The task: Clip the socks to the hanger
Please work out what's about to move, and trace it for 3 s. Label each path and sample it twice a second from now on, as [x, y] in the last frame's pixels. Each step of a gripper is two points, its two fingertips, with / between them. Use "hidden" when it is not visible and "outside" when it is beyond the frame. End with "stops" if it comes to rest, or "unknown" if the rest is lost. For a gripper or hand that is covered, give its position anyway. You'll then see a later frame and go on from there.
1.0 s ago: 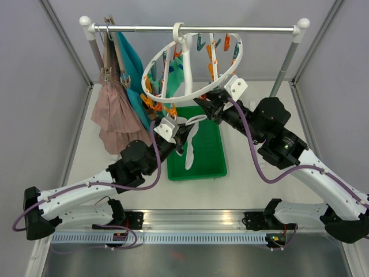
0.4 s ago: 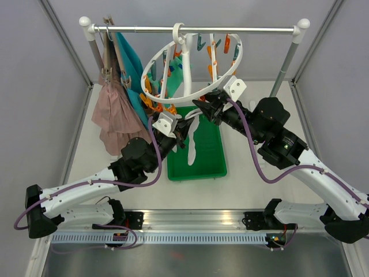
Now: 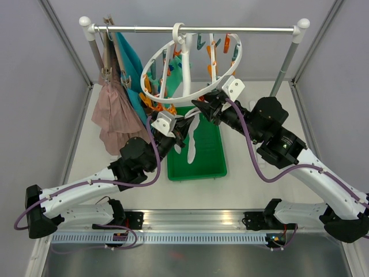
white sock with black stripes: [192, 133] [193, 132] [192, 134] [191, 135] [200, 127] [200, 127] [197, 130]
robot's left gripper: [194, 115]/[194, 115] [194, 114]/[194, 114] [194, 114]/[194, 114] [195, 115]/[195, 115] [193, 113]/[200, 119] [171, 128]/[186, 143] [152, 142]/[168, 158]
robot's right gripper: [193, 100]/[197, 94] [192, 101]/[196, 95] [192, 101]/[196, 95] [191, 102]/[196, 95] [196, 110]/[214, 93] [213, 129]/[234, 121] [215, 147]/[235, 142]

